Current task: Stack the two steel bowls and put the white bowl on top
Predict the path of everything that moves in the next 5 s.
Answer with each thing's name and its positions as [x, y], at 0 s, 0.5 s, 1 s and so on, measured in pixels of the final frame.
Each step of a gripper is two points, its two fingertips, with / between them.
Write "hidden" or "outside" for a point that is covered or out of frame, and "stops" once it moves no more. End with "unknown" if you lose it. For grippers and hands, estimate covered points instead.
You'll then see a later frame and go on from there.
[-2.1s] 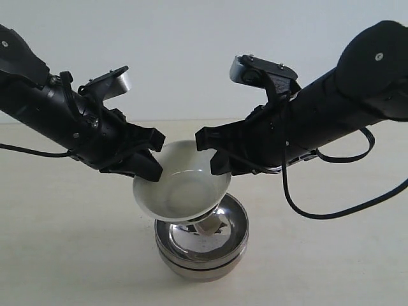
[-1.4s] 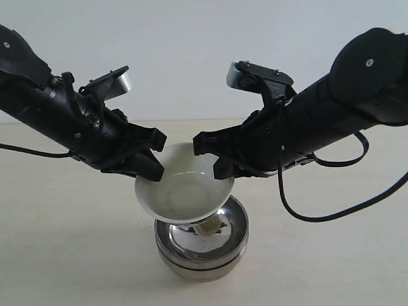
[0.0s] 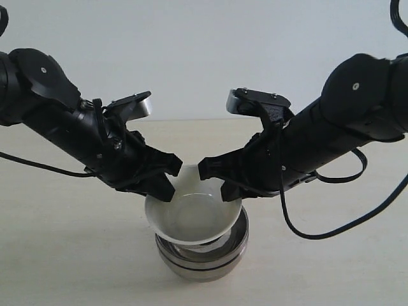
white bowl: [193, 207] [194, 208] [194, 209] [195, 212] [199, 220] [194, 224] [188, 225] stops
stacked steel bowls: [201, 237] [201, 237] [201, 237] [201, 237] [201, 238] [196, 237] [190, 235] stops
robot's left gripper: [168, 197]/[171, 197] [168, 197]/[171, 197] [170, 199]/[172, 199] [170, 199]/[172, 199] [174, 212]/[176, 212] [172, 211]/[177, 212] [156, 191]/[191, 194] [115, 154]/[122, 155] [113, 178]/[115, 178] [146, 195]/[148, 195] [149, 214]/[151, 214]
robot's right gripper: [225, 195]/[225, 195] [224, 195]/[225, 195] [225, 198]/[226, 198] [226, 205]/[226, 205] [228, 209]/[228, 209] [219, 210]/[237, 209] [211, 200]/[246, 197] [235, 160]/[238, 160] [242, 163]/[242, 163] [244, 169]/[245, 169] [244, 169]/[245, 169]

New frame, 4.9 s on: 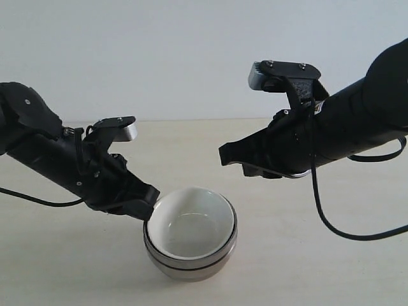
robot's left gripper: [149, 216]/[151, 216] [147, 190]/[149, 191] [109, 134]/[111, 134] [39, 151]/[41, 151] [11, 205]/[13, 205] [14, 211]/[16, 211] outside outside outside outside outside
robot's right gripper: [244, 169]/[245, 169] [244, 165]/[245, 165] [282, 129]/[282, 129] [381, 139]/[381, 139] [394, 185]/[394, 185] [390, 196]/[390, 196] stops

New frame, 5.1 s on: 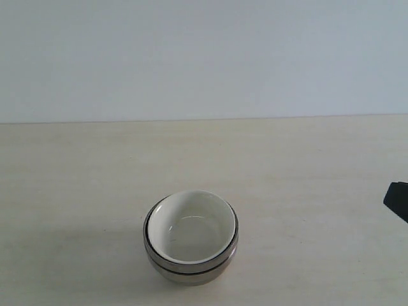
robot's right gripper: [390, 196]/[390, 196] [390, 196]/[390, 196] [390, 196]/[390, 196] outside outside outside outside outside stops

